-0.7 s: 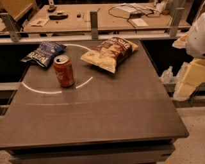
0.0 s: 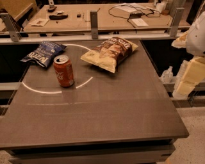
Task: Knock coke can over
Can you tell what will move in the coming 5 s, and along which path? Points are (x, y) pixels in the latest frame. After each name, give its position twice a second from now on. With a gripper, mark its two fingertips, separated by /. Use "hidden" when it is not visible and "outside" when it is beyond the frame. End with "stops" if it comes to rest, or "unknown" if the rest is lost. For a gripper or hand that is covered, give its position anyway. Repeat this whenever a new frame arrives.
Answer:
robot gripper: (176, 95)/(173, 45) (180, 94)/(173, 47) (184, 93)/(172, 49) (183, 93)/(169, 51) (175, 96)/(159, 53) (160, 101)/(146, 57) (133, 112)/(127, 67) (118, 111)/(118, 67) (102, 110)/(109, 68) (94, 104)/(102, 64) (82, 100)/(94, 63)

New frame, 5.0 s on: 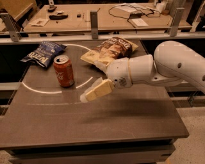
red coke can: (64, 71) (64, 71) (64, 71) (64, 71) (64, 71) (63, 70) (61, 68) (60, 66) (57, 63) (54, 56) (53, 49)
robot gripper: (82, 100)/(94, 63) (78, 97)/(91, 62) (73, 94)/(88, 61) (67, 90)/(82, 59) (60, 85)/(75, 56) (58, 83)/(73, 55) (57, 79)/(68, 57) (56, 76)/(64, 60) (53, 73)/(61, 57) (51, 67)/(58, 51) (51, 61)/(57, 43)

